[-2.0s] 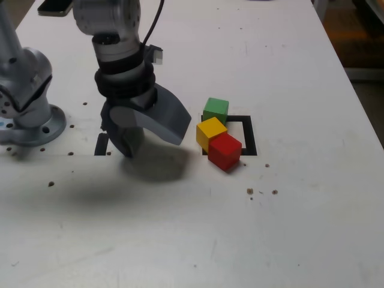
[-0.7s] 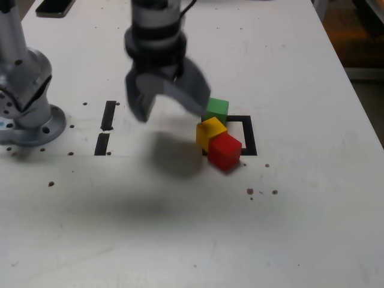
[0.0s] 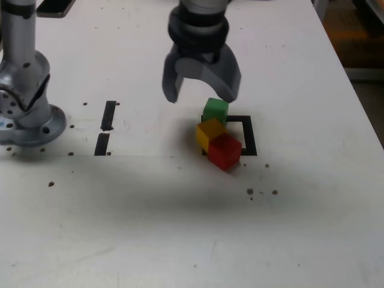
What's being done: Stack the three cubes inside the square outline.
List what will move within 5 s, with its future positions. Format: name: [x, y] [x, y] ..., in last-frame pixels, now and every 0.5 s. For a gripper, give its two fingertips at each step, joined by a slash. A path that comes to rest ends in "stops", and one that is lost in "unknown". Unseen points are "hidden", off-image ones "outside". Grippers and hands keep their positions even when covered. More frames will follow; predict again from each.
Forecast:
yellow cube: [211, 134] [211, 134] [211, 134] [211, 134] [210, 135] [202, 134] [203, 120] [191, 90] [198, 92] stops
green cube: [215, 112] [215, 112] [215, 112] [215, 112] [214, 112] [206, 110] [204, 99] [189, 72] [194, 74] [194, 74] hidden
gripper: [227, 110]/[177, 94] [233, 111]/[184, 95] [232, 122]/[183, 105] [234, 136]/[187, 119] [229, 143]/[189, 129] [205, 141]/[187, 134] [202, 124]/[191, 120] [187, 93]/[176, 91] [220, 98]/[177, 92] [224, 75]/[173, 68] [231, 123]/[176, 105]

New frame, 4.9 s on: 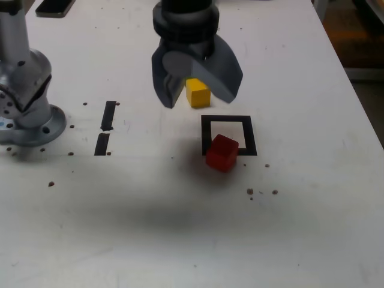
red cube: [222, 154] [222, 154] [222, 154] [222, 154] [222, 154] [225, 142] [234, 120] [235, 114] [232, 118] [232, 127] [232, 134]
gripper: [232, 114]/[176, 99] [225, 149]/[176, 120] [232, 169]/[188, 135] [241, 183]/[199, 151] [214, 170]/[203, 161] [211, 159]/[206, 156] [233, 129]/[227, 128] [231, 126]/[225, 126] [232, 132]/[221, 132] [237, 145]/[216, 144] [262, 150]/[217, 146]

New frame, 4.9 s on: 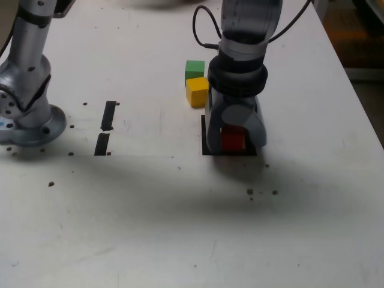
yellow cube: [198, 92] [198, 92] [198, 92] [198, 92] [198, 92] [197, 92] [191, 87] [211, 75] [213, 105] [229, 115] [229, 117]
gripper: [258, 149]/[218, 146] [263, 130]/[210, 123] [232, 88]/[179, 84] [227, 84]/[180, 82] [225, 100]/[183, 96] [204, 106]/[182, 104] [188, 99]/[179, 98] [212, 87]/[201, 86] [223, 119]/[207, 115] [242, 129]/[220, 124] [254, 134]/[220, 126]

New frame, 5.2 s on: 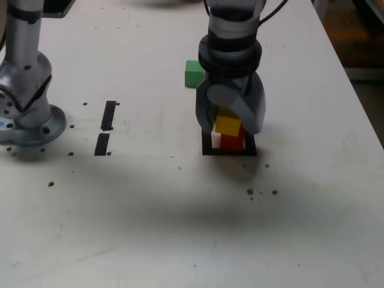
green cube: [194, 74] [194, 74] [194, 74] [194, 74] [194, 74] [194, 74] [193, 74] [190, 66] [198, 47] [207, 63] [218, 83]
gripper: [262, 137]/[220, 127] [264, 126]/[211, 113] [226, 44]/[172, 40] [215, 55]/[167, 53] [215, 72]/[171, 67] [213, 81]/[176, 76] [198, 85]/[177, 82] [186, 78]/[175, 76] [205, 51]/[192, 50] [213, 72]/[198, 71] [234, 98]/[219, 97]

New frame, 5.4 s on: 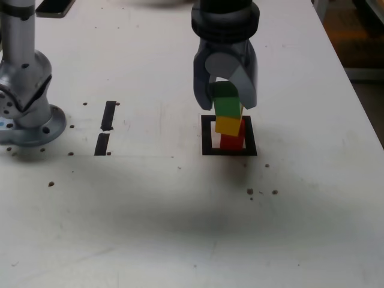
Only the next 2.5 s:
green cube: [226, 99] [230, 102] [233, 105] stops
gripper: [238, 107]/[220, 105] [262, 111]/[224, 107] [274, 111]/[221, 106] [245, 62]/[187, 61] [184, 86]/[131, 79] [183, 121]/[133, 113]

